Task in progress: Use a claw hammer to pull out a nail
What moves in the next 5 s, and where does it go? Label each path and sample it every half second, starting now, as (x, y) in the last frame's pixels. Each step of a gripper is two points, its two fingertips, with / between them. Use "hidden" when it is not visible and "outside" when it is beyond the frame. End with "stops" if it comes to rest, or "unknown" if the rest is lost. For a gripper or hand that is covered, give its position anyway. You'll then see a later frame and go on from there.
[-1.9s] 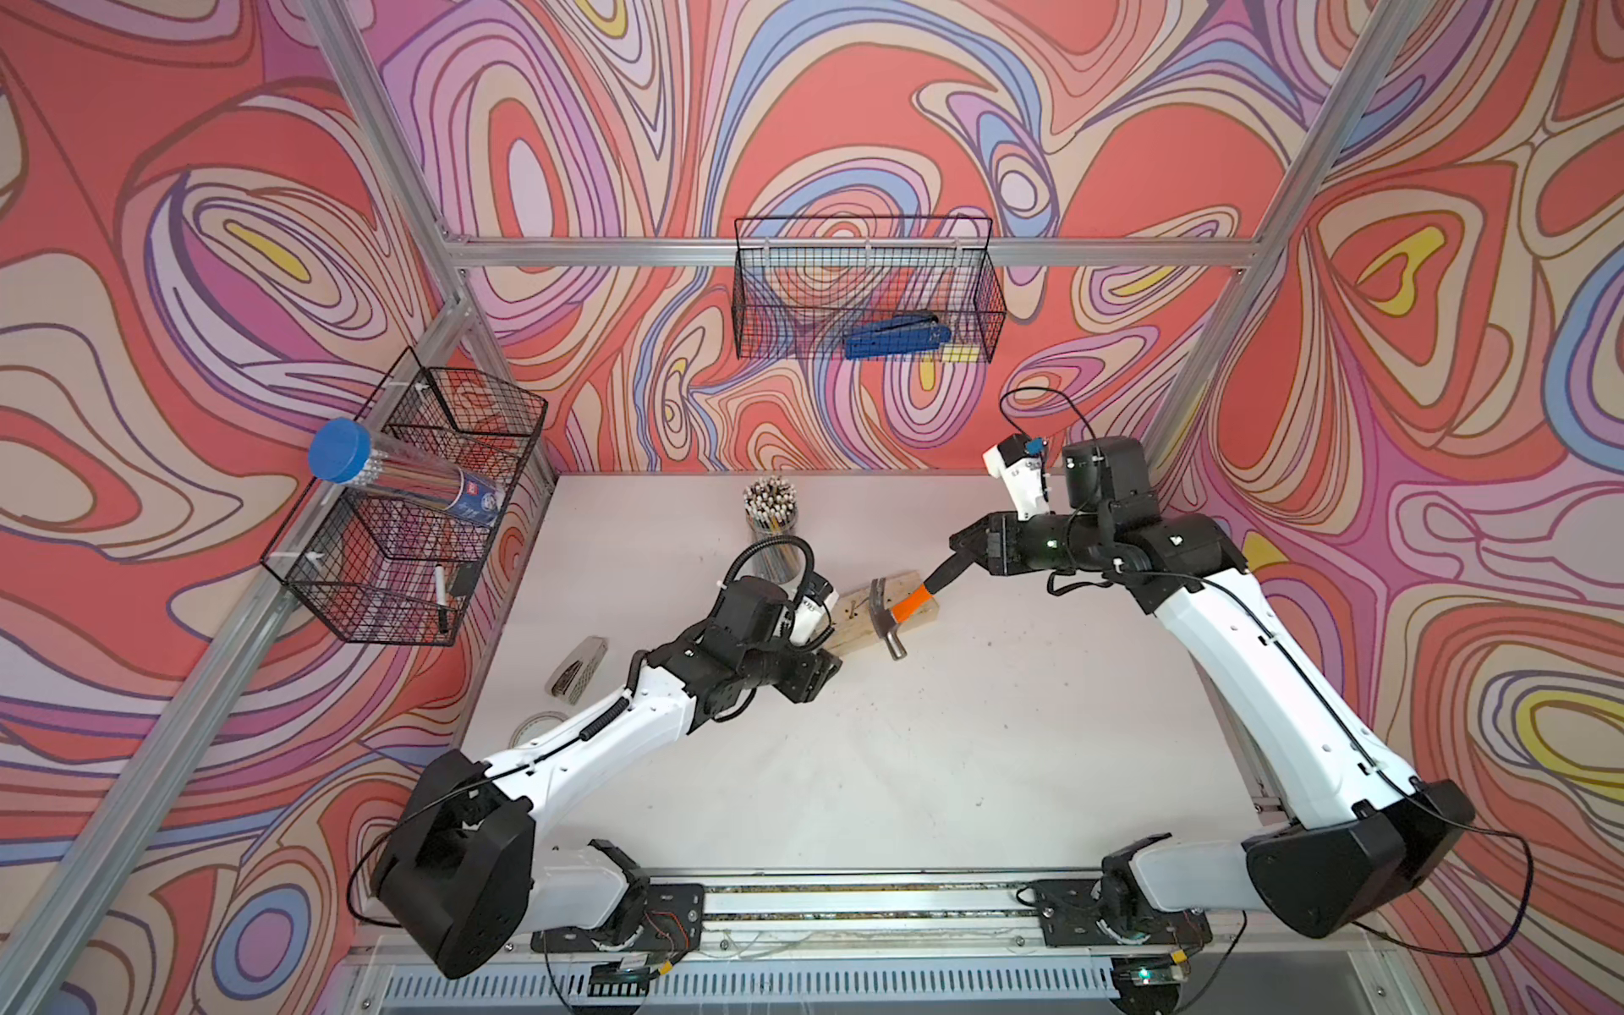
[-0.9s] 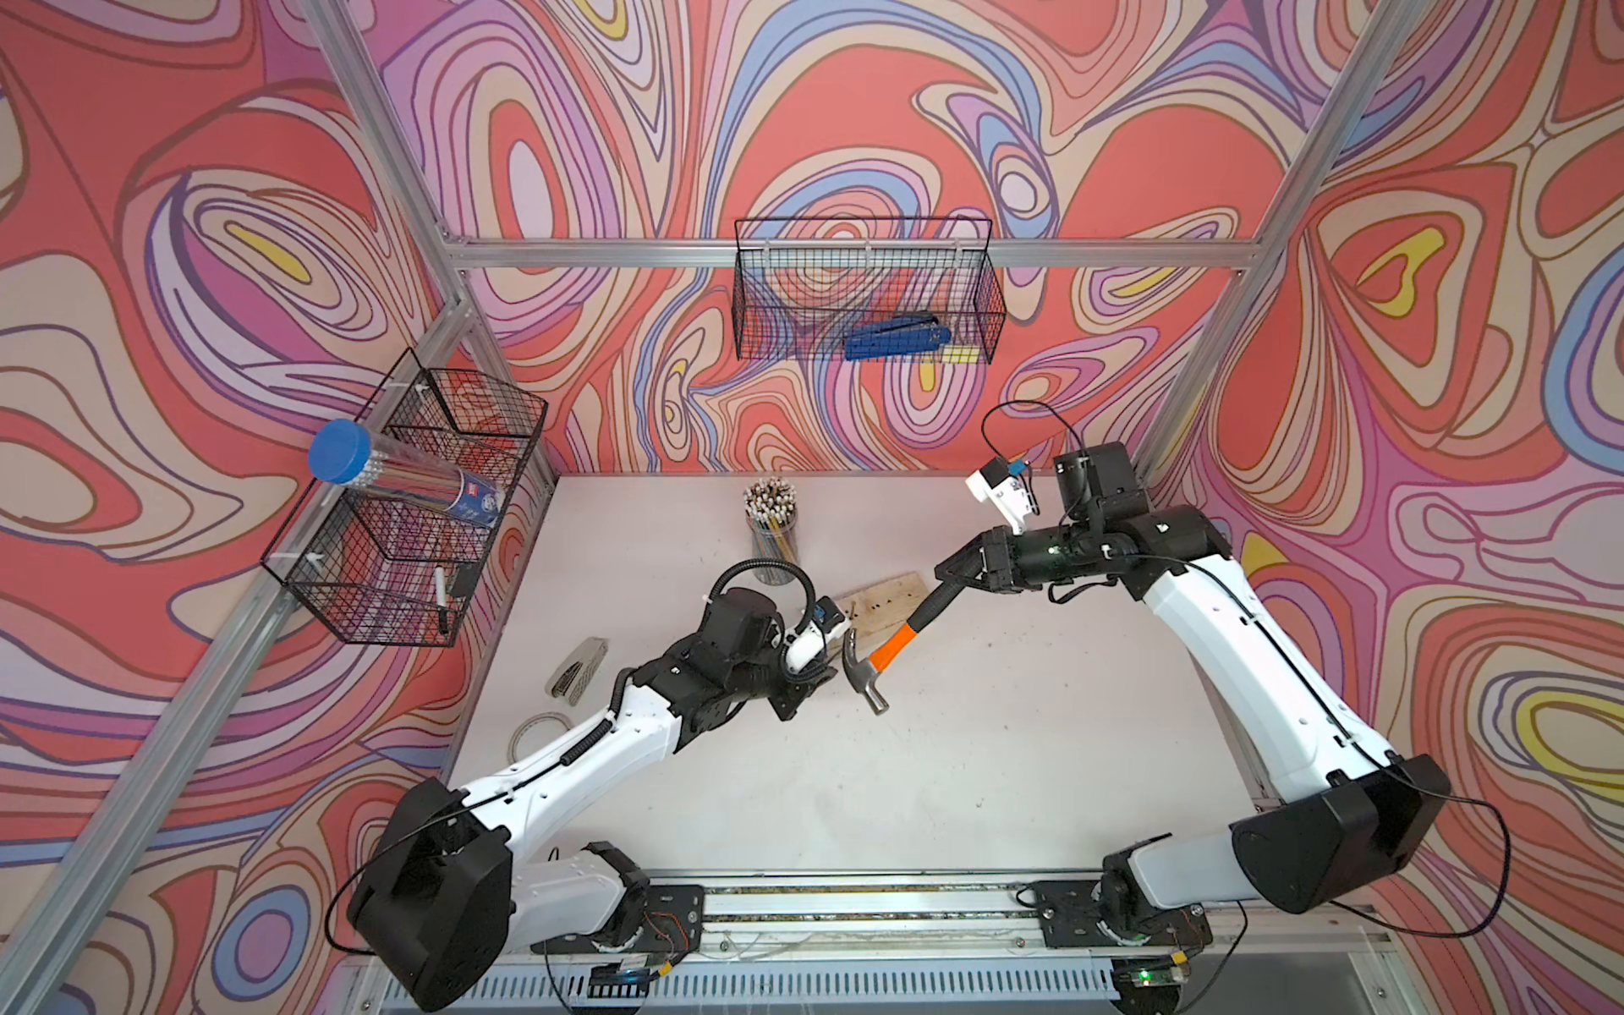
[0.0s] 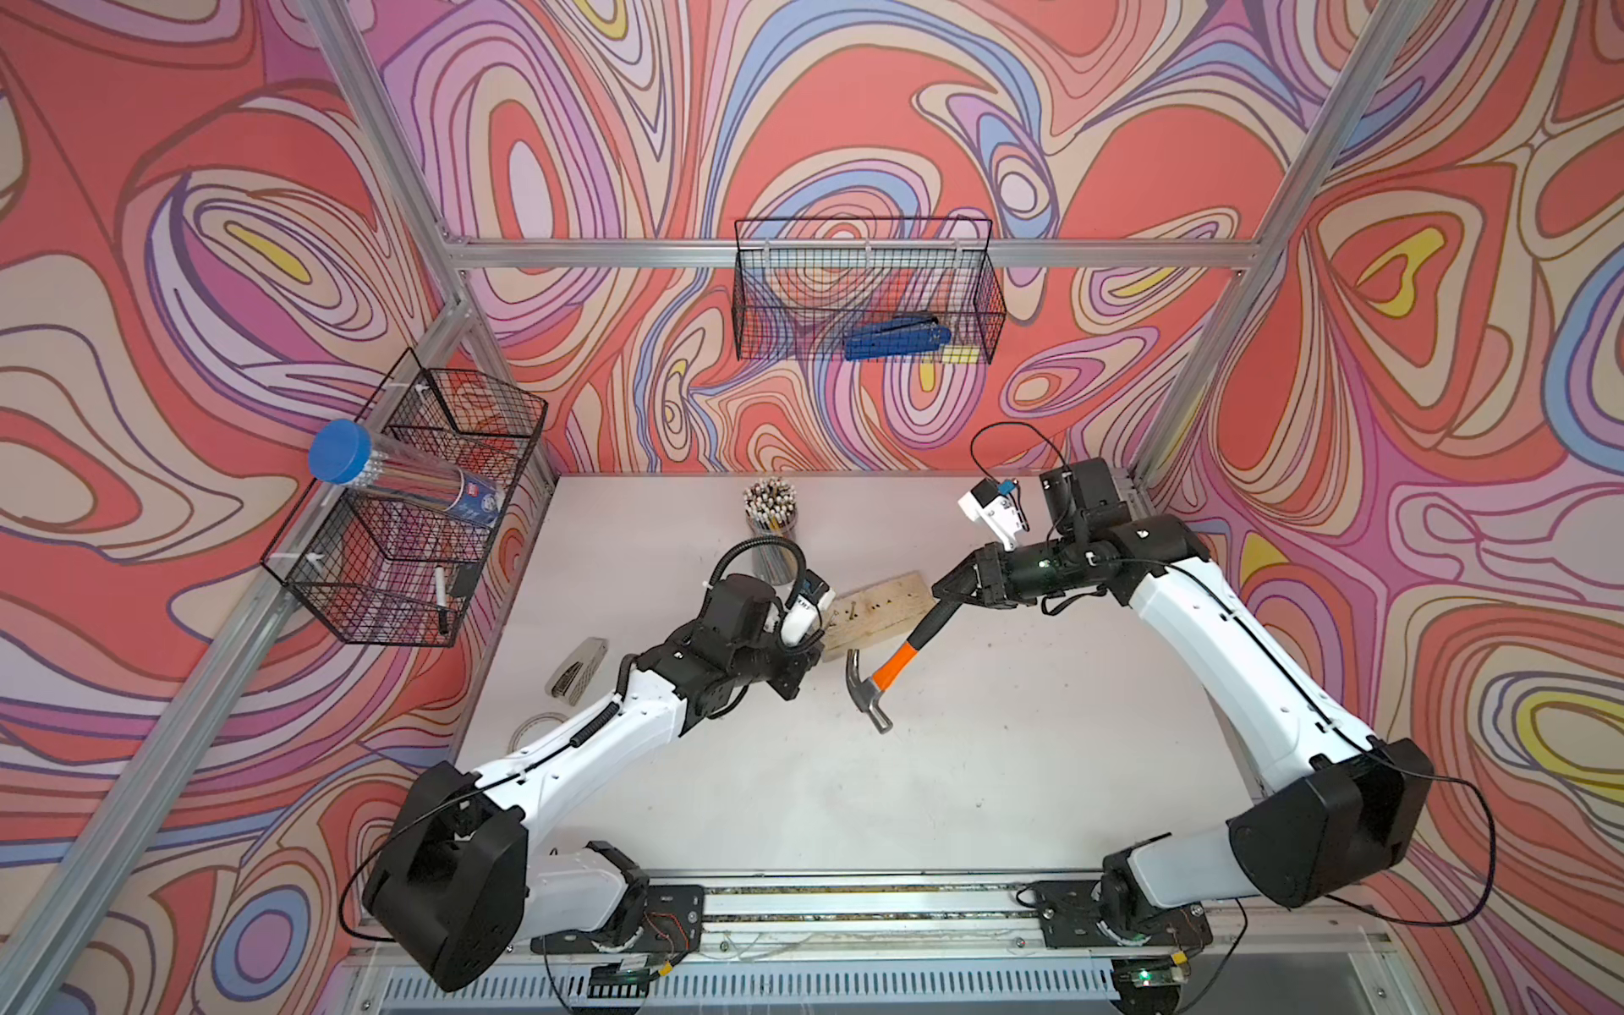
claw hammer with orange and black handle: (911, 639) (907, 631) (906, 629) (906, 629) (906, 629) (913, 624) (926, 616) (938, 614) (947, 621) (957, 628) (961, 631)
steel nail: (822, 650) (754, 692) (711, 710) stops
robot's left gripper: (819, 646)/(821, 648) (753, 677)/(755, 676) (725, 697)/(727, 696) (722, 695)/(725, 694) (716, 693)/(725, 690) (712, 687)/(726, 683) (737, 636)/(760, 633) (780, 634)/(802, 638) (789, 624)/(812, 629) (796, 612)/(822, 616) (791, 591)/(817, 593)
robot's right gripper: (936, 591)/(941, 591) (933, 579)/(939, 580) (932, 578)/(937, 579) (932, 577)/(938, 579) (932, 577)/(938, 579) (934, 579)/(940, 580) (954, 566)/(961, 567) (960, 568)/(968, 569) (975, 579)/(984, 580) (984, 585)/(993, 585) (986, 587)/(995, 588)

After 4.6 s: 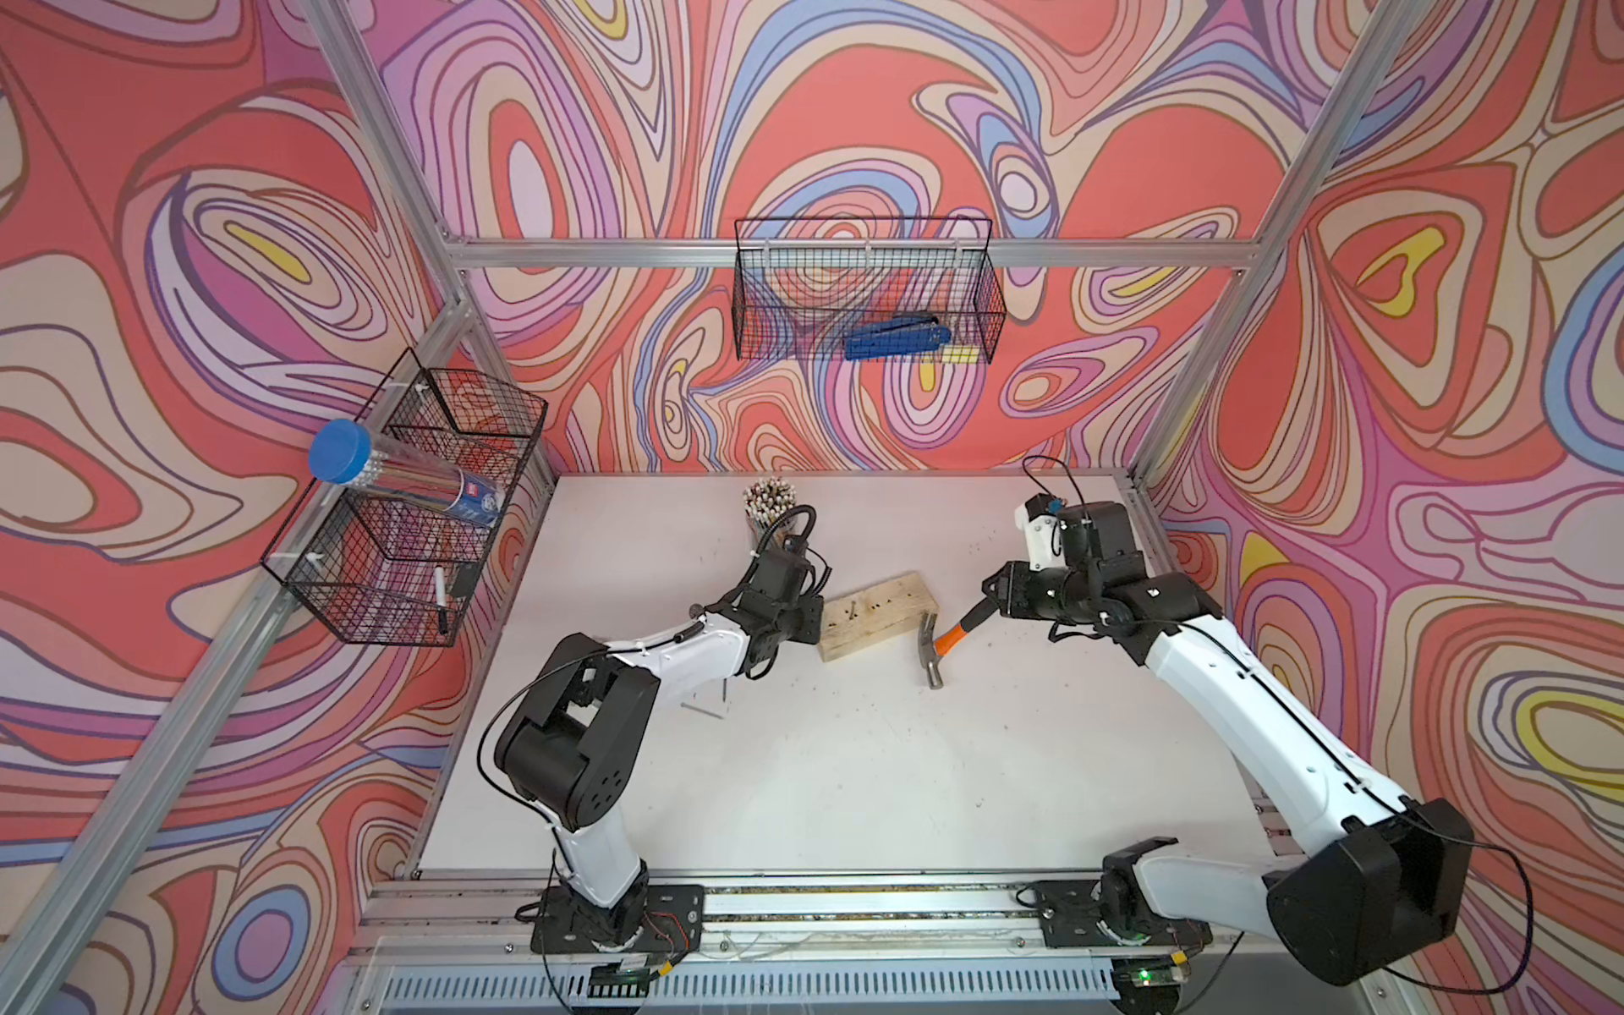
claw hammer with orange and black handle: (959, 629) (961, 632) (964, 634) (964, 623) (964, 608) (964, 594) (947, 582) (926, 571) (915, 560) (910, 551) (907, 547)
steel nail: (850, 622) (857, 624) (864, 626) (873, 627) (884, 627) stops
robot's left gripper: (795, 605)/(821, 609) (792, 593)/(818, 594) (799, 611)/(822, 612) (817, 646)/(839, 647) (842, 652)/(865, 652) (841, 643)/(866, 646) (811, 590)/(869, 608) (791, 589)/(833, 587) (817, 588)/(839, 584) (841, 571)/(849, 567) (855, 557)/(855, 555)
robot's right gripper: (986, 585)/(994, 586) (986, 589)/(995, 590) (986, 592)/(996, 593) (979, 568)/(987, 569) (968, 556)/(977, 558) (981, 550)/(991, 551) (986, 540)/(995, 541) (971, 530)/(978, 531) (962, 519)/(966, 521) stops

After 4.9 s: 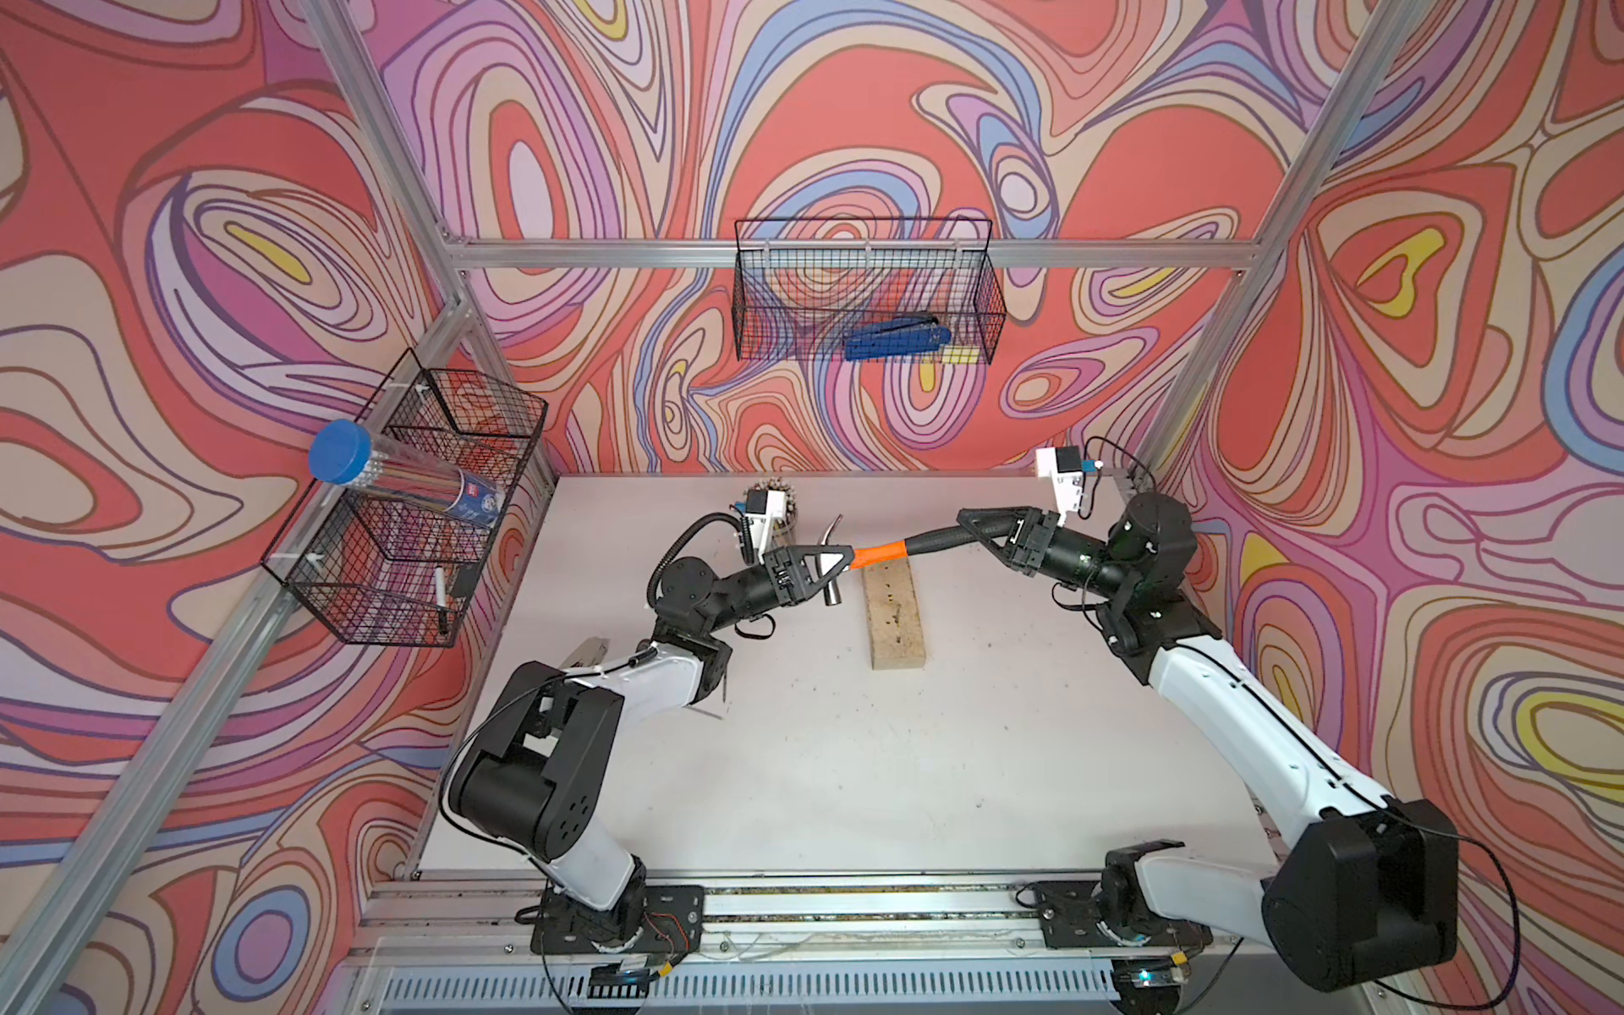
claw hammer with orange and black handle: (908, 546) (903, 553) (897, 561) (891, 568) (891, 565) (891, 561) (891, 563) (891, 564) (902, 569) (948, 575) (969, 593)
robot's left gripper: (854, 557)/(855, 556) (846, 558)/(847, 556) (830, 559)/(831, 555) (825, 552)/(826, 548) (826, 548)/(826, 543) (831, 548)/(831, 543) (833, 549)/(833, 545) (834, 549)/(833, 544) (824, 560)/(829, 552) (818, 603)/(842, 603) (838, 645)/(859, 647)
robot's right gripper: (957, 516)/(958, 518) (964, 533)/(976, 539) (995, 533)/(1010, 539) (978, 565)/(985, 573) (947, 554)/(946, 560) (935, 548)/(933, 550) (933, 551)/(933, 553) (934, 551)/(933, 552) (938, 549)/(938, 550) (984, 539)/(991, 541) (1013, 573)/(1022, 575)

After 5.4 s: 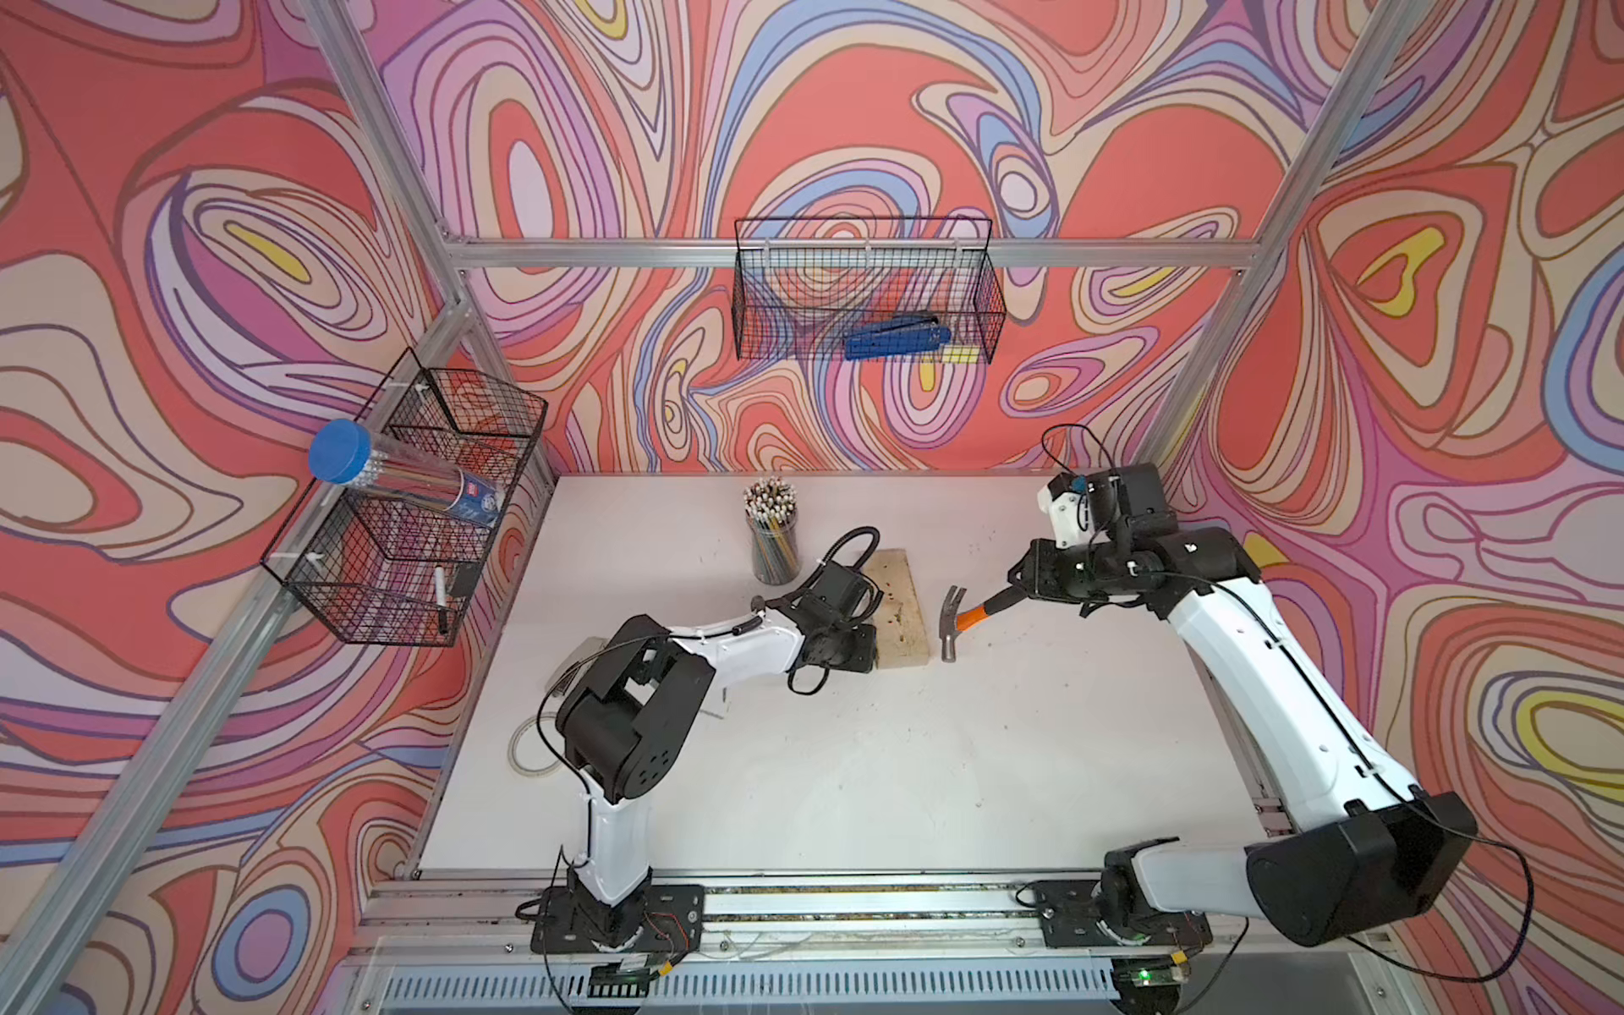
claw hammer with orange and black handle: (982, 609) (972, 622) (962, 619) (946, 614) (937, 609) stops
robot's left gripper: (856, 652)/(876, 654) (861, 643)/(884, 647) (875, 581)/(896, 585) (879, 595)/(898, 598) (879, 595)/(896, 598) stops
robot's right gripper: (1011, 576)/(1020, 578) (994, 585)/(1004, 585) (976, 583)/(985, 582) (958, 574)/(967, 573) (938, 572)/(947, 571) (931, 565)/(940, 563) (928, 558)/(937, 556) (936, 569)/(945, 567) (928, 560)/(937, 558) stops

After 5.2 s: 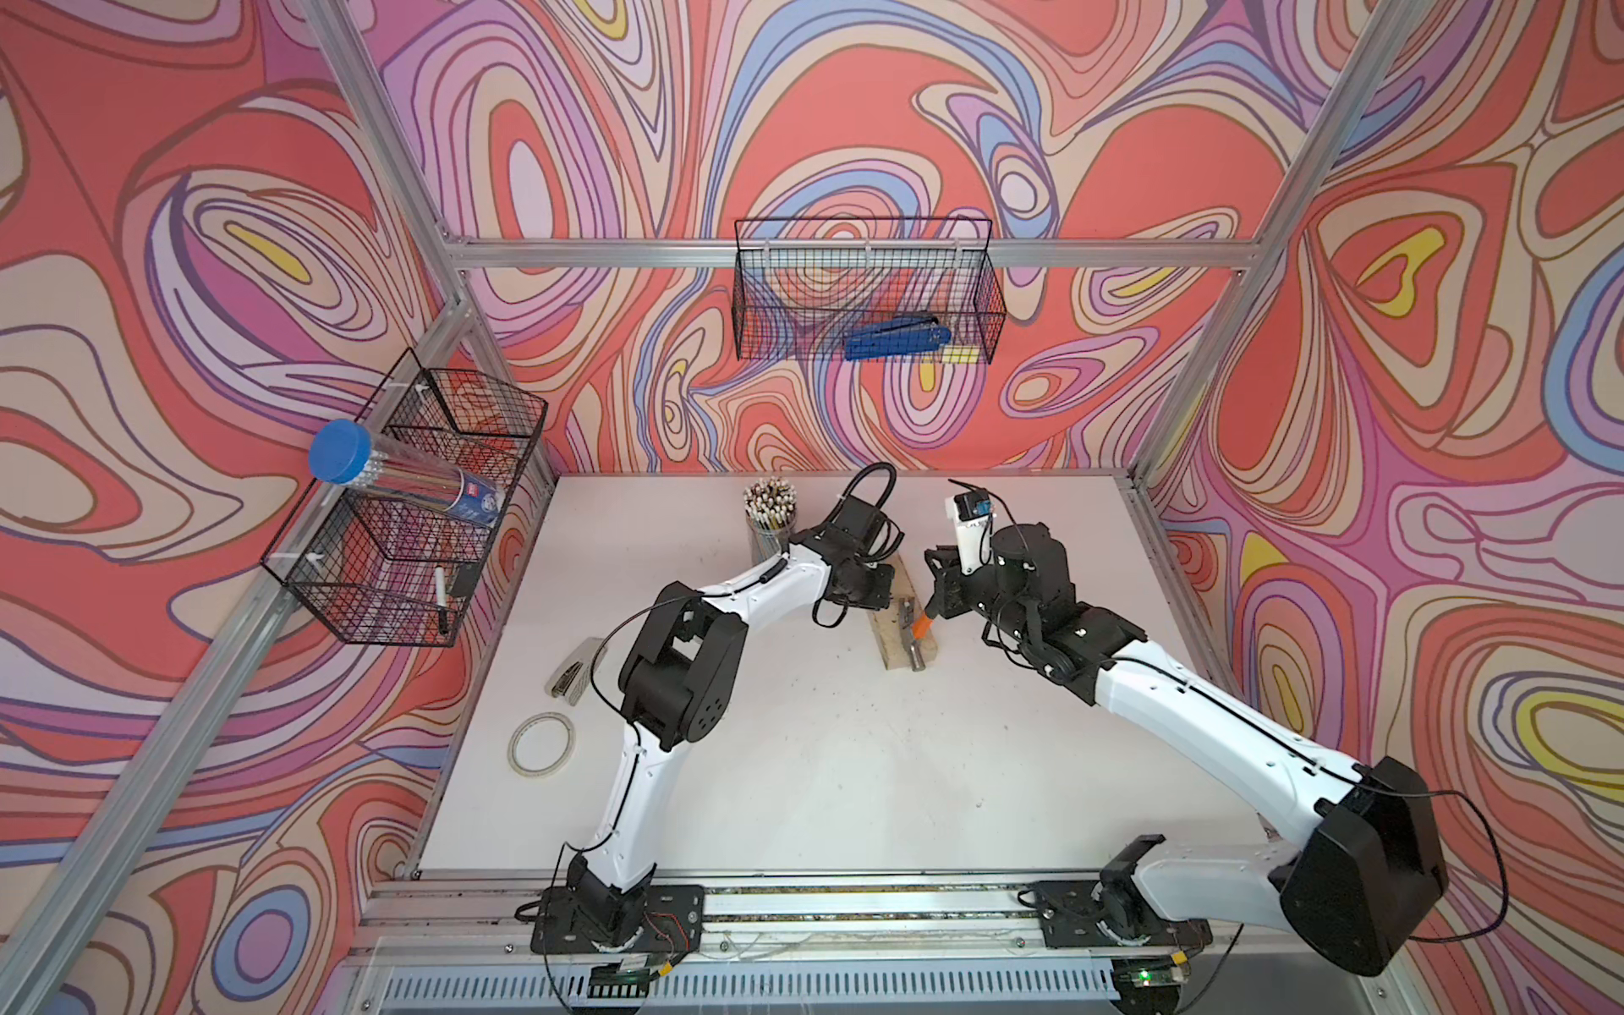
claw hammer with orange and black handle: (929, 617) (931, 617) (935, 617) (938, 621) (941, 625) (943, 628) (946, 631) (955, 660) (965, 634) (956, 622) (947, 621)
robot's left gripper: (874, 598)/(884, 599) (874, 598)/(883, 599) (874, 598)/(883, 599) (874, 598)/(883, 599) (874, 598)/(883, 599) (874, 598)/(883, 599) (874, 598)/(883, 599) (874, 599)/(882, 599) (875, 597)/(885, 598) (870, 596)/(889, 598) (826, 626)/(855, 634)
robot's right gripper: (926, 559)/(936, 556) (932, 563)/(942, 560) (936, 566)/(946, 563) (942, 575)/(952, 573) (948, 583)/(957, 581) (955, 593)/(964, 591) (961, 601)/(970, 599) (968, 625)/(977, 623) (982, 586)/(993, 584) (969, 576)/(980, 573) (955, 556)/(965, 554)

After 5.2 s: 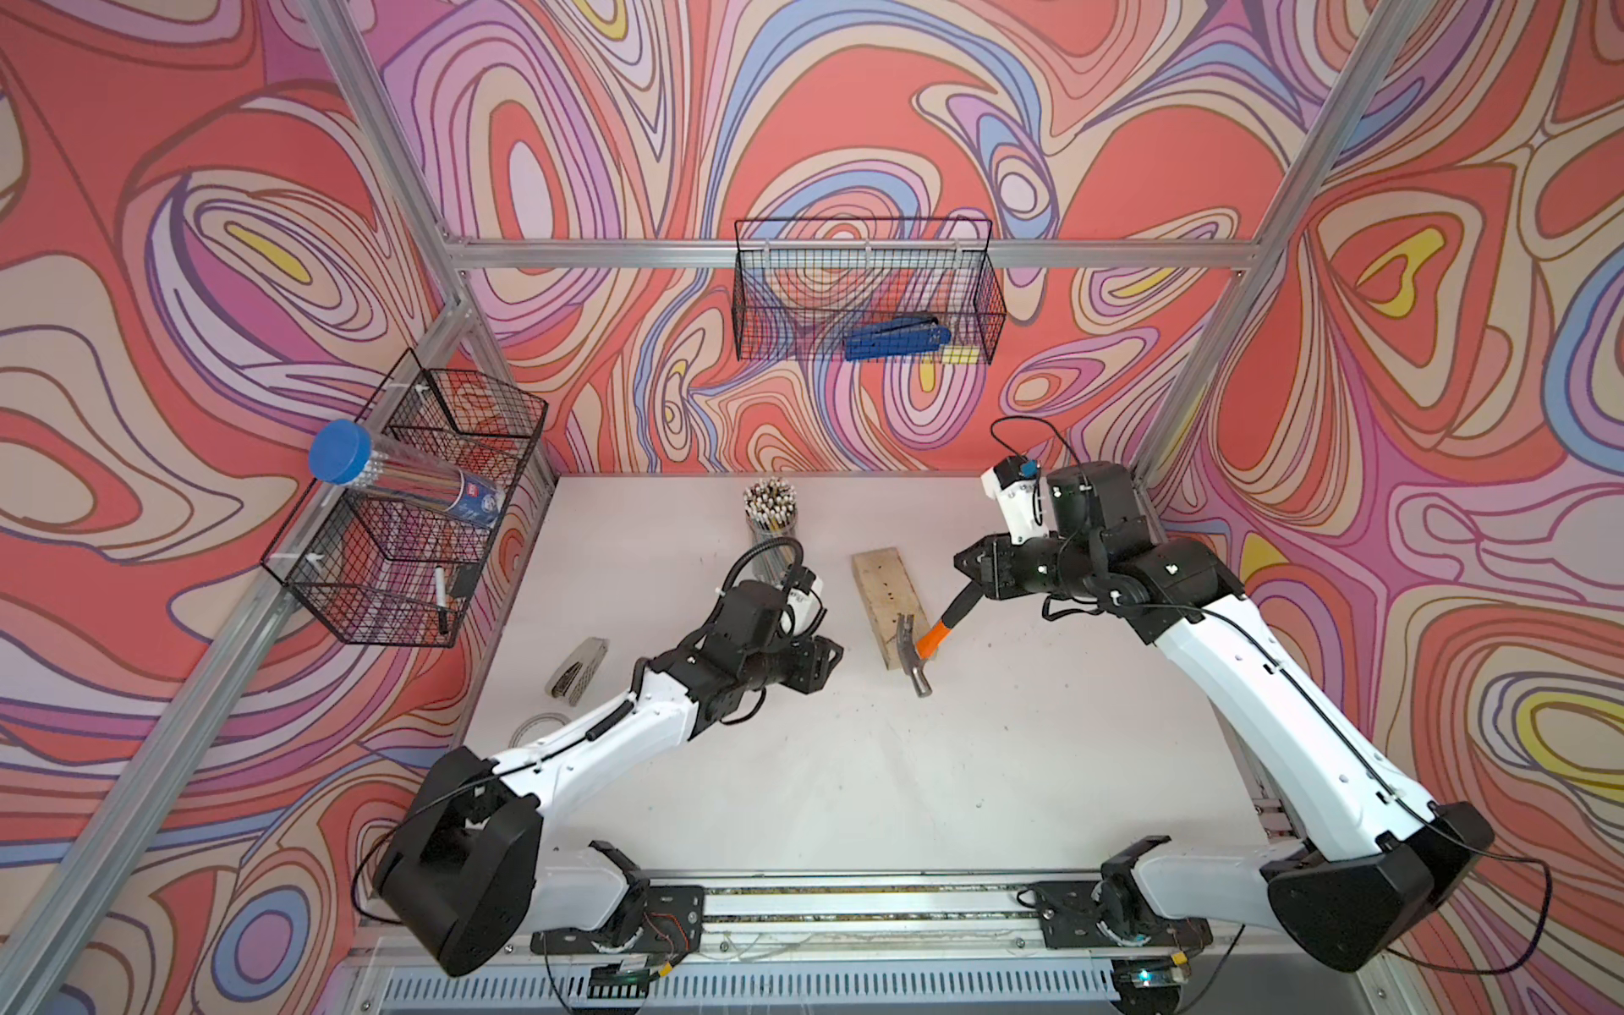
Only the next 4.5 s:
steel nail: (896, 637) (881, 646) (867, 657) (858, 662) (854, 660) (822, 671) (769, 695) stops
robot's left gripper: (813, 641)/(842, 652) (822, 642)/(848, 660) (834, 656)/(854, 684) (840, 667)/(852, 685) (849, 675)/(850, 677) (826, 657)/(827, 658) (767, 685)/(769, 685) (762, 691)/(764, 691) (750, 693)/(761, 692) (748, 688)/(766, 687)

